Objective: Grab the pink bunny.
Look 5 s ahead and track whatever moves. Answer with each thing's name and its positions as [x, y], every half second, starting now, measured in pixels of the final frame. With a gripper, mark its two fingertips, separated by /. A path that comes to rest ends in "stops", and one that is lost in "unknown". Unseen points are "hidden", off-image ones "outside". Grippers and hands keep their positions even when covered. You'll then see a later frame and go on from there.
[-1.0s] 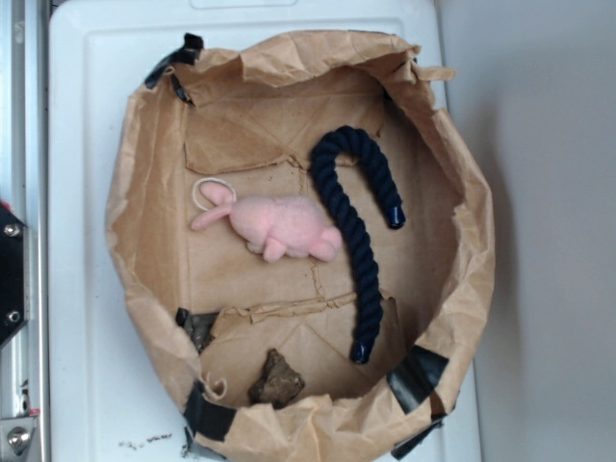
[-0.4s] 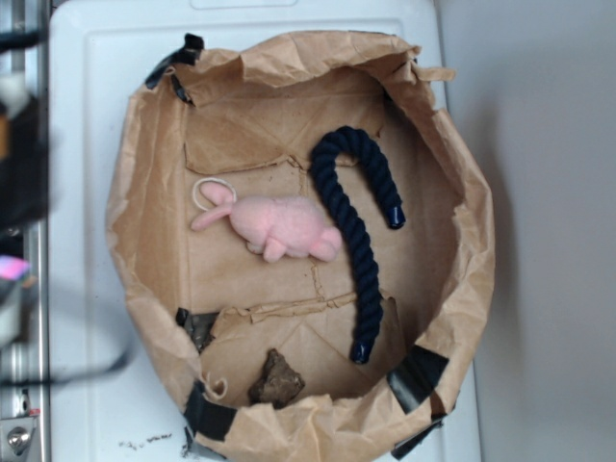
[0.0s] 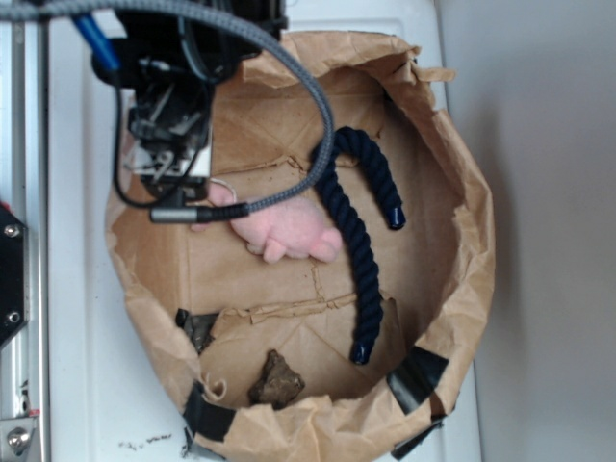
pink plush bunny: [275, 225] [275, 225] [275, 225] [275, 225] [275, 225] [275, 225] [275, 225] [275, 225] [275, 225] [277, 223] [283, 213]
black robot gripper: [192, 191]/[206, 43] [196, 219]/[210, 70] [200, 247]/[214, 97] [223, 277]/[236, 127] [214, 342]/[224, 183] [197, 334]/[200, 178] [195, 335]/[200, 170] [212, 314]/[224, 155] [269, 284]/[283, 152] [290, 284]/[301, 179] [299, 245]/[307, 196]

